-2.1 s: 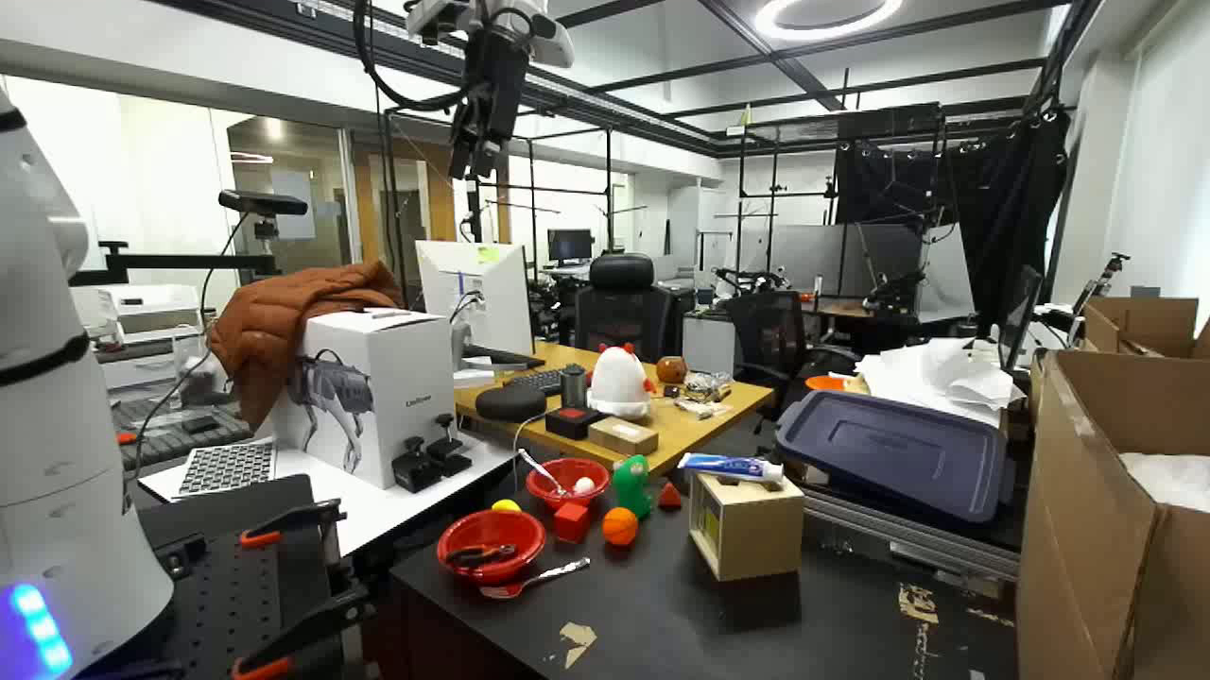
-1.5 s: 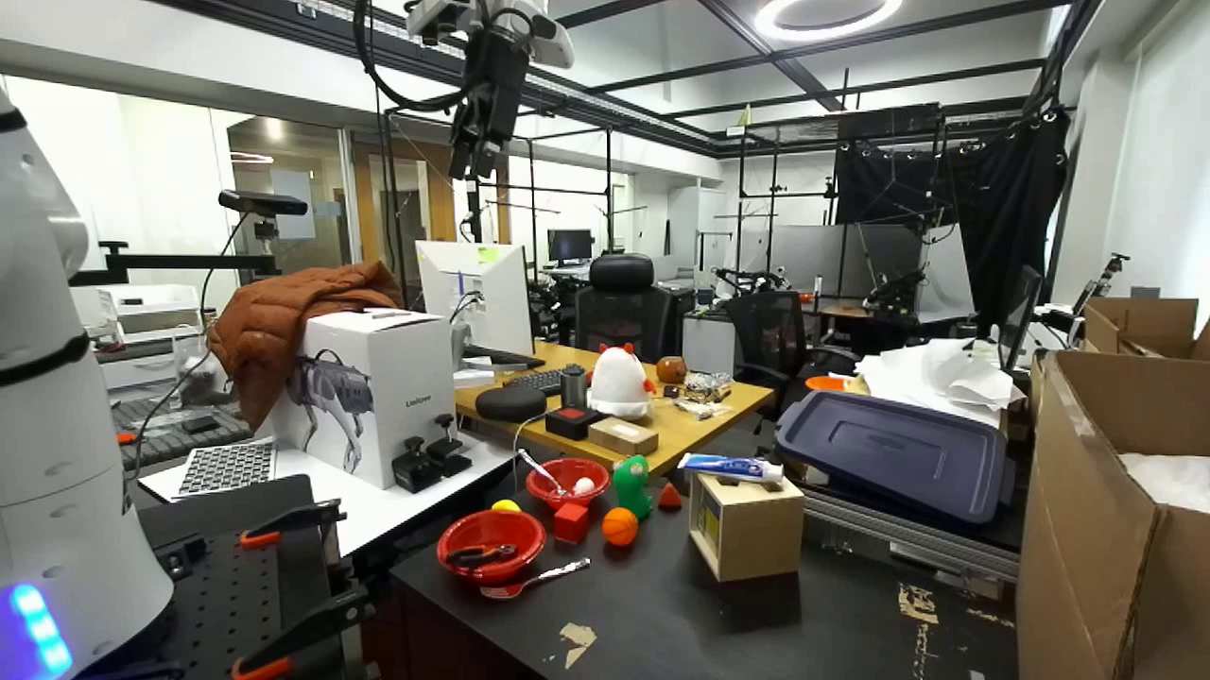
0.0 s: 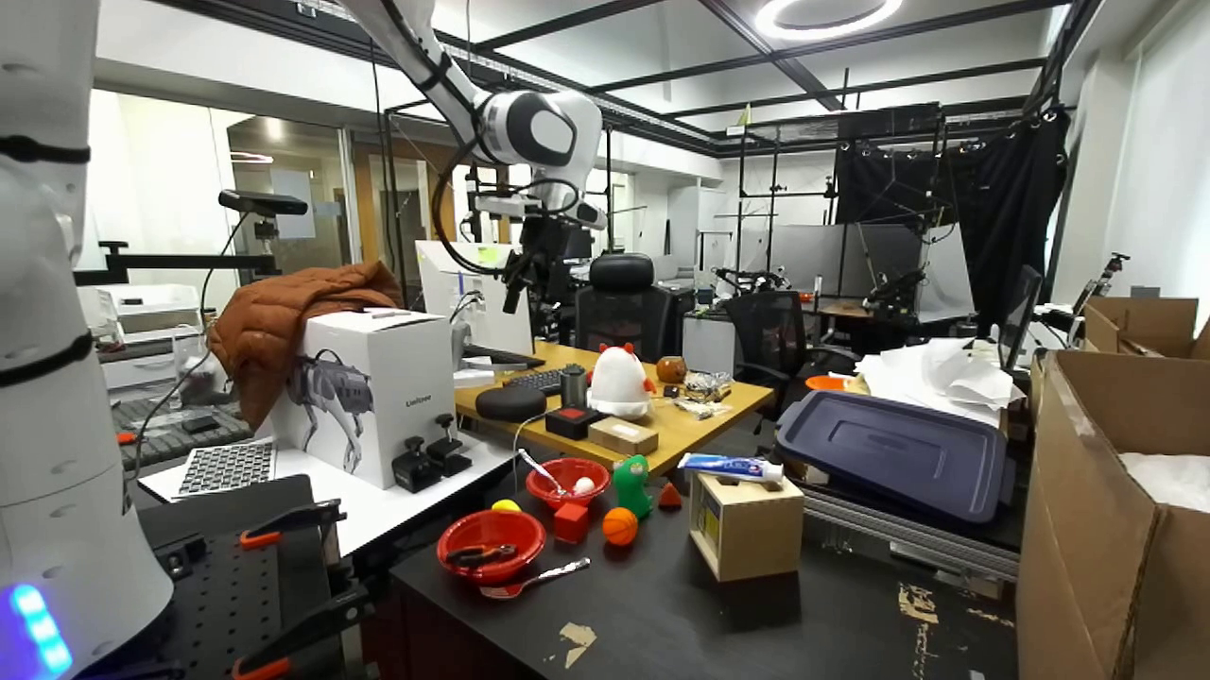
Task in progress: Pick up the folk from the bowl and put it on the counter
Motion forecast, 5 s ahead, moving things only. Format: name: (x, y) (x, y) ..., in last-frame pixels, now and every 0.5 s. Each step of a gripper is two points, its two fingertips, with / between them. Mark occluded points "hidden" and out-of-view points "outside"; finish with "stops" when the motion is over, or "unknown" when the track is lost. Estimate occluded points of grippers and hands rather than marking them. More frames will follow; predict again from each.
gripper: (539, 325)/(511, 313) (546, 338)/(519, 324) (537, 355)/(519, 341) (541, 372)/(535, 360) (529, 390)/(528, 380) (517, 420)/(520, 411) (506, 438)/(513, 427) (511, 447)/(520, 436) (521, 448)/(530, 434) (520, 452)/(530, 438) (520, 458)/(529, 444)

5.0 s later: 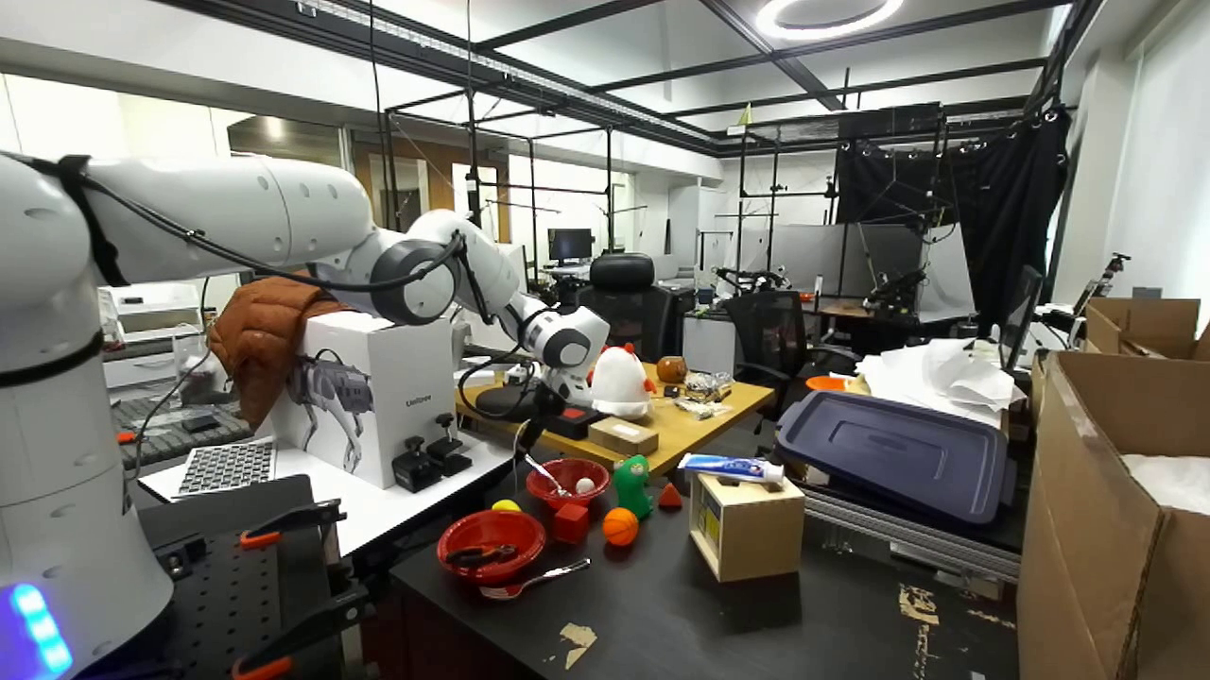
silver fork: (543, 474) (544, 474) (560, 472) (576, 459) (592, 445) (609, 433) (631, 424) (640, 421) (638, 448) (628, 481) (615, 515)
small white ball: (584, 487) (584, 487) (575, 474) (580, 478) (586, 482) (587, 484) (574, 479) (562, 481) stops
green toy: (631, 487) (631, 487) (631, 487) (633, 488) (634, 489) (639, 492) (655, 505) stops
gripper: (520, 458)/(529, 444) (524, 459)/(528, 453) (527, 455)/(528, 455) (542, 435)/(542, 434) (556, 414)/(556, 414) (574, 420)/(575, 419) (601, 415)/(602, 414) (606, 405)/(606, 404) (602, 430)/(602, 429) (598, 455)/(599, 454) (595, 480)/(596, 479)

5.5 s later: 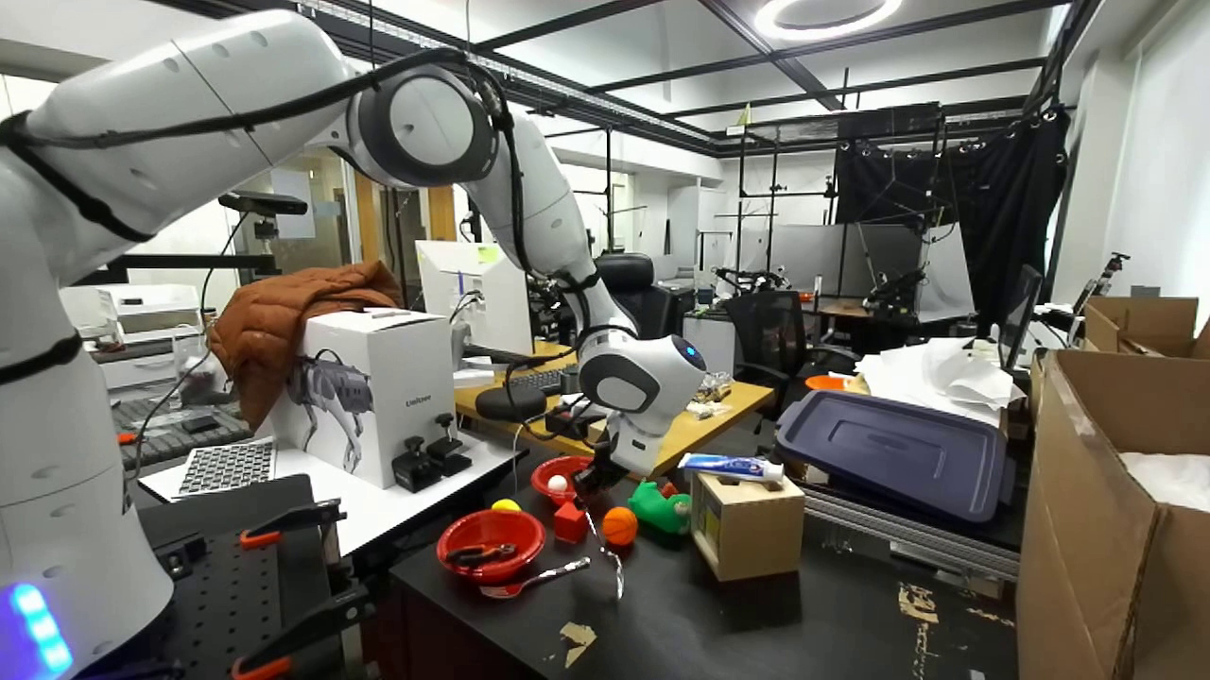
silver fork: (603, 546) (597, 549) (590, 552) (589, 558) (590, 573) (586, 591) stops
gripper: (579, 507)/(581, 506) (565, 528)/(566, 527) (561, 519)/(563, 518) (555, 523)/(557, 522) (559, 534)/(566, 531) (556, 527)/(579, 513) (563, 464)/(583, 441) (571, 433)/(572, 406) (554, 420)/(536, 389) (530, 404)/(500, 373) (526, 392)/(488, 365)

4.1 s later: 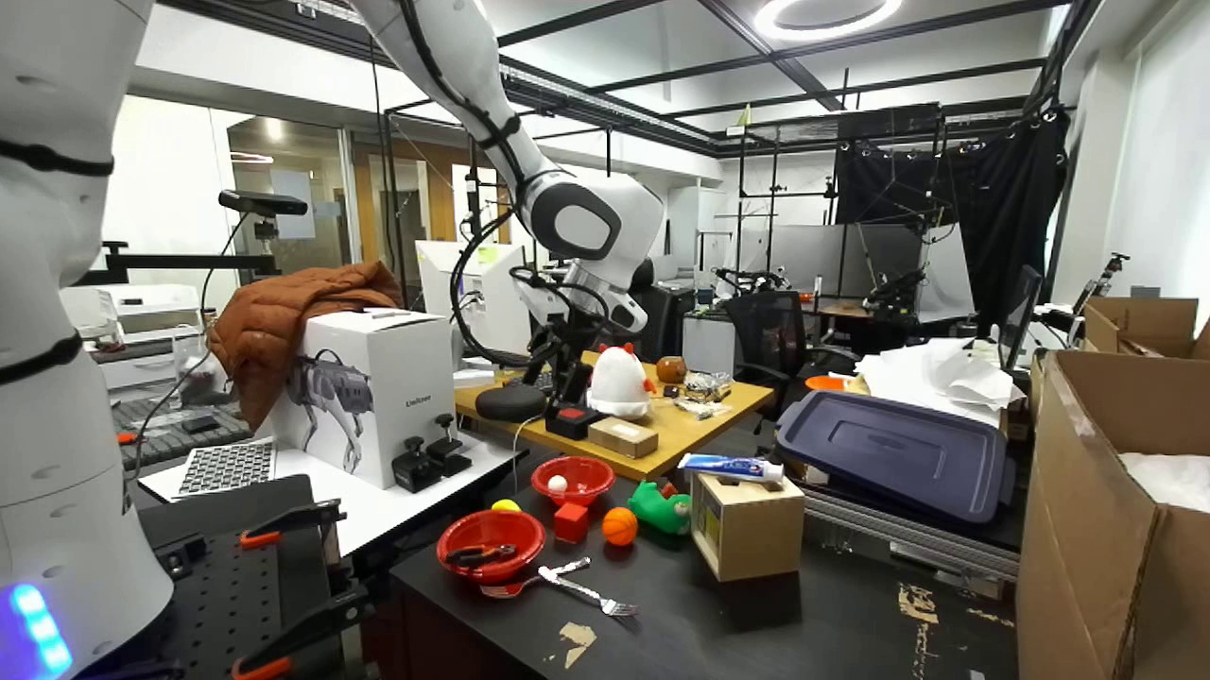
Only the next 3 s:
gripper: (550, 418)/(531, 386) (528, 402)/(497, 372) (527, 391)/(488, 364) stops

